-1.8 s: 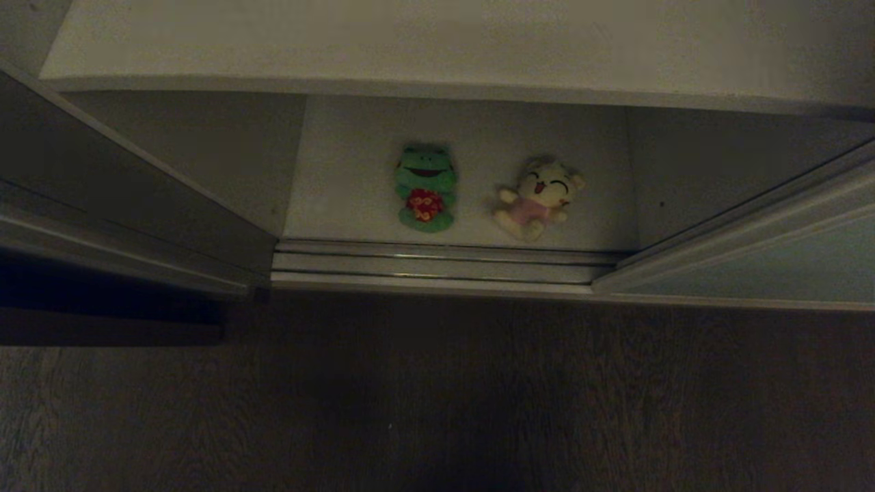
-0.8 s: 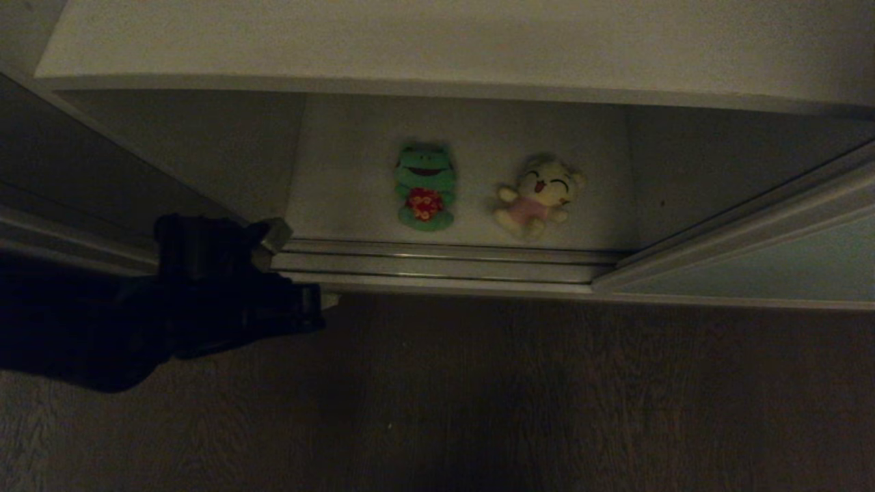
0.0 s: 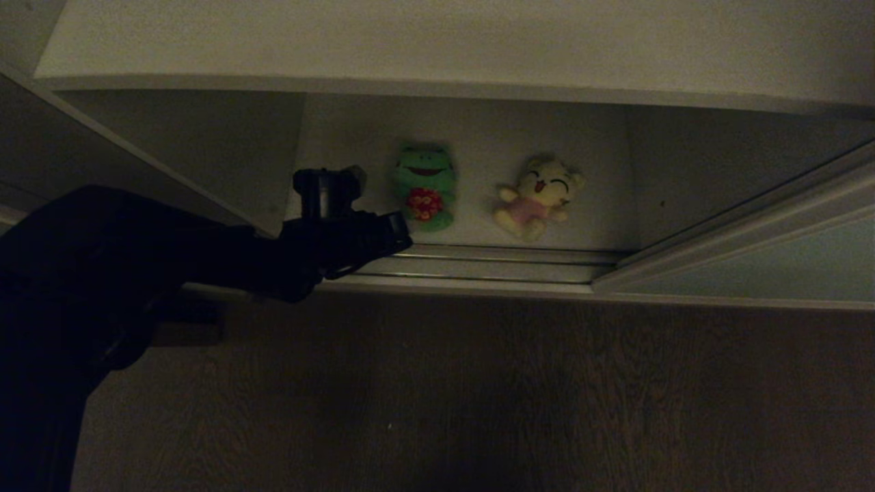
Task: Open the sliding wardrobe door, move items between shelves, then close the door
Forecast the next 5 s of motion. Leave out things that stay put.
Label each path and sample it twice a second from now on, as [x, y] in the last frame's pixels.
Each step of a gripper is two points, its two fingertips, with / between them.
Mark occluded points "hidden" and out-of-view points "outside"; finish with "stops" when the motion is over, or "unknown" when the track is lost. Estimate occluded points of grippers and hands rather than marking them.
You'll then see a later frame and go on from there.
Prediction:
green frog plush toy: [427, 187] [427, 187] [427, 187] [426, 187] [425, 184] [408, 188] [361, 207] [236, 290] [107, 412] [86, 456] [86, 461]
left gripper: [407, 232]/[353, 205] [427, 221]/[372, 196] [436, 213]/[383, 191] [430, 217]/[386, 195] [417, 213]/[401, 202] [398, 215]/[382, 205] [348, 240]/[329, 227] [210, 343]/[182, 326] outside outside outside

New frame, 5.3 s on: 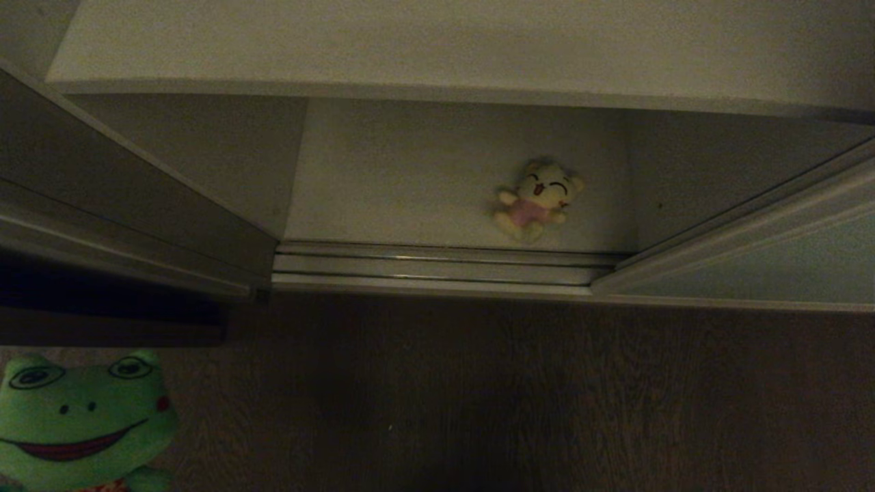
green frog plush toy: [82, 459] [82, 459] [82, 459] [82, 459] [85, 460] [71, 430] [92, 265] [256, 77] [371, 99] [390, 115] [388, 106]
cream cat plush with pink shirt: [537, 201] [530, 223] [523, 247] [518, 269] [515, 282] stops
left gripper: outside outside outside outside outside outside outside [229, 129]/[203, 118] [358, 128]/[341, 117] [385, 138]/[367, 127] [386, 131]/[368, 121]

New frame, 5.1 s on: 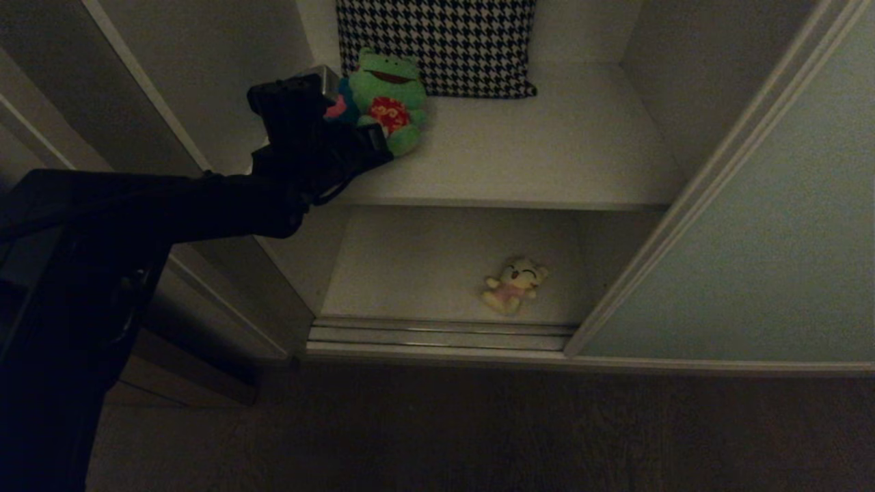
green frog plush toy: [387, 104] [395, 116] [395, 116] [395, 116] [395, 116] [395, 116] [395, 116] [395, 116] [411, 116] [435, 117] [459, 117]
cream cat plush with pink shirt: [514, 287] [514, 287] [514, 287] [514, 287] [514, 287] [514, 287] [514, 287] [514, 287] [524, 287] [539, 287] [554, 287]
left gripper: [386, 130]/[368, 119] [396, 120]/[347, 96] [351, 61]/[284, 34] [166, 274]/[76, 244] outside outside outside outside outside outside outside

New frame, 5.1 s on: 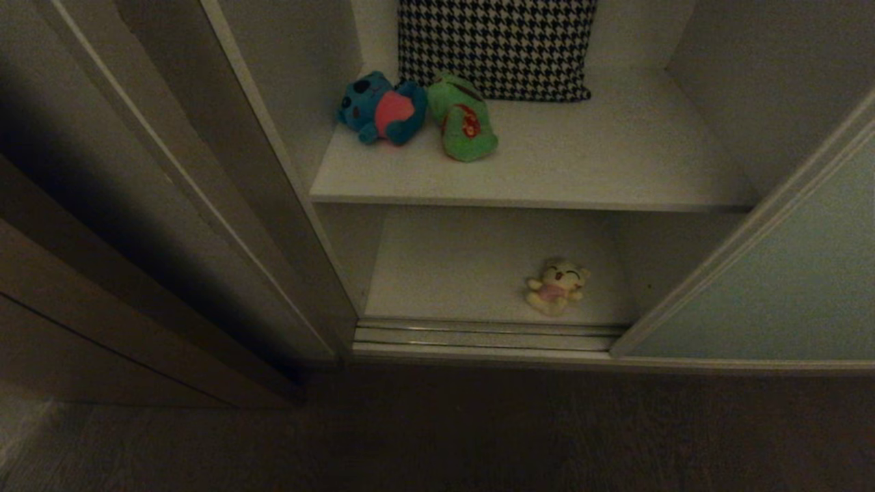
green frog plush toy: [462, 118] [513, 118] [556, 118] [556, 118] [563, 102] [583, 63] [617, 28] [649, 4] hidden hidden hidden
cream cat plush with pink shirt: [556, 287] [588, 286] [618, 284] [618, 284] [623, 276] [634, 256] [650, 233] [668, 209] [689, 187] [706, 172] [706, 172]

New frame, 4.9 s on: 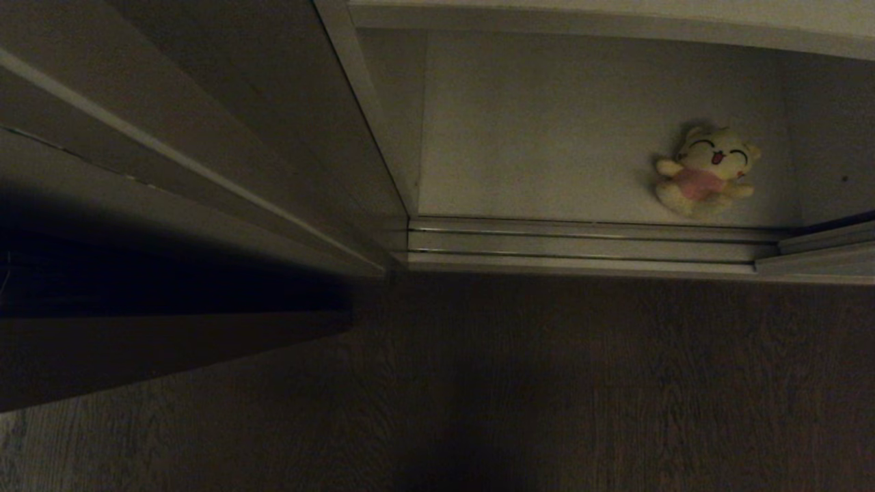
right gripper: outside outside outside outside outside outside outside [729, 310]/[779, 290] [711, 274]/[763, 259] [692, 236]/[746, 225] [683, 217]/[738, 206]

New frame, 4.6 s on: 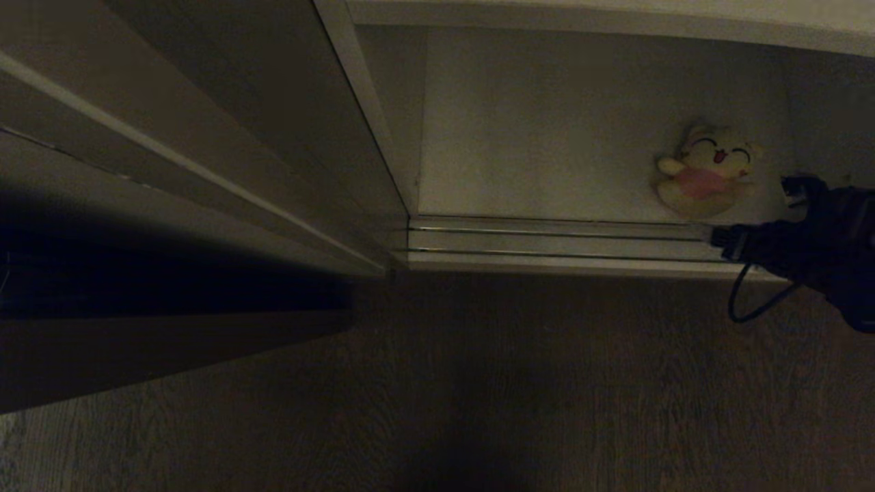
cream cat plush with pink shirt: [706, 172] [706, 172] [706, 172] [706, 171] [712, 183] [723, 202] [744, 235] [794, 304] [844, 374] [870, 436] [872, 451]
right gripper: [688, 228]/[742, 219] [682, 214]/[737, 203] [677, 200]/[731, 187] [678, 201]/[716, 191] [687, 212]/[719, 203] [701, 229]/[732, 218] [711, 242]/[741, 230] outside outside outside outside

